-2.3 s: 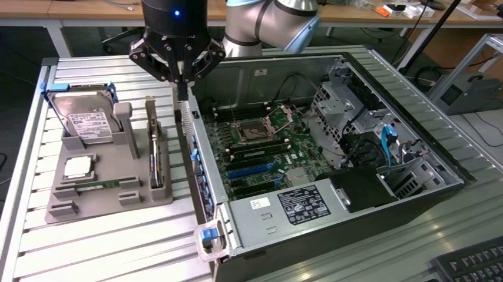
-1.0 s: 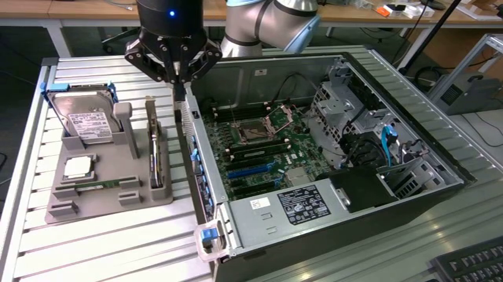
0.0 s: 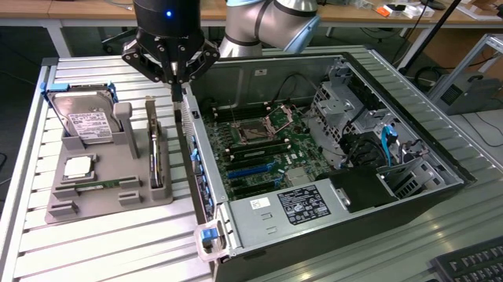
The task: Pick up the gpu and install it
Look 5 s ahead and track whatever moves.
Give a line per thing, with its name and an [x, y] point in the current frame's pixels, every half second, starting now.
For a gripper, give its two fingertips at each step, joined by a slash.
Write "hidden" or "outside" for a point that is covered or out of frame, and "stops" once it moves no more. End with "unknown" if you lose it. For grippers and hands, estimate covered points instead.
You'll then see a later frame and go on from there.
gripper: [177, 97]/[177, 97] [176, 97]/[176, 97] [175, 97]/[175, 97] [174, 97]/[174, 97] [173, 98]/[173, 98] [172, 98]/[172, 98] [171, 98]/[171, 98] stops

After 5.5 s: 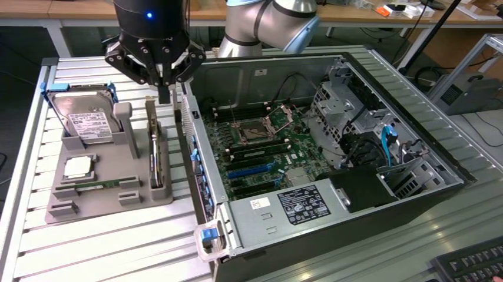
gripper: [165, 99]/[165, 99] [163, 99]/[162, 99] [159, 100]/[159, 100] [155, 100]/[155, 100] [152, 100]/[152, 100] [149, 101]/[149, 101] [147, 101]/[147, 101] [146, 101]/[146, 101] [146, 101]/[146, 101] [146, 101]/[146, 101] [155, 100]/[137, 102]

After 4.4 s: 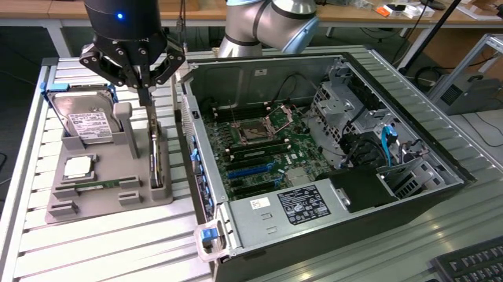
gripper: [146, 101]/[146, 101] [154, 101]/[138, 102] [157, 100]/[135, 102] [157, 100]/[135, 102] [157, 102]/[135, 103] [157, 103]/[135, 104] stops

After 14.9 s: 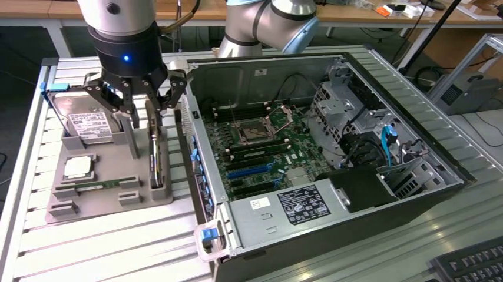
gripper: [158, 122]/[138, 123] [159, 122]/[138, 124] [159, 125]/[139, 127] [159, 128]/[139, 130] [160, 130]/[140, 131] stops

